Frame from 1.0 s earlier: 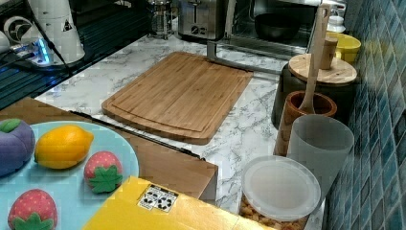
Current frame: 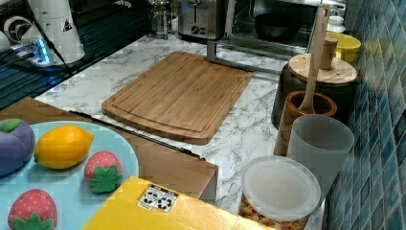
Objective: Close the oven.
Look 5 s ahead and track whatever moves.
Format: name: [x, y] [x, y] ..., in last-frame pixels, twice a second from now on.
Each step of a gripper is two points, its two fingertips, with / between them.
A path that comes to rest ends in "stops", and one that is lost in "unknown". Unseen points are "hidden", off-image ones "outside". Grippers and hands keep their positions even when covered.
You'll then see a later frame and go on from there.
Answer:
glass toaster oven door: [252, 60] [252, 60] [252, 60] [252, 60] [252, 60] [252, 60] [252, 60] [252, 60] [254, 56] [257, 45] [262, 35]
robot gripper: outside outside outside outside [213, 48]/[229, 57] [220, 55]/[238, 63] [222, 57]/[240, 65] [223, 57]/[240, 66] [226, 51]/[242, 61] [231, 36]/[247, 47] [233, 27]/[250, 39]

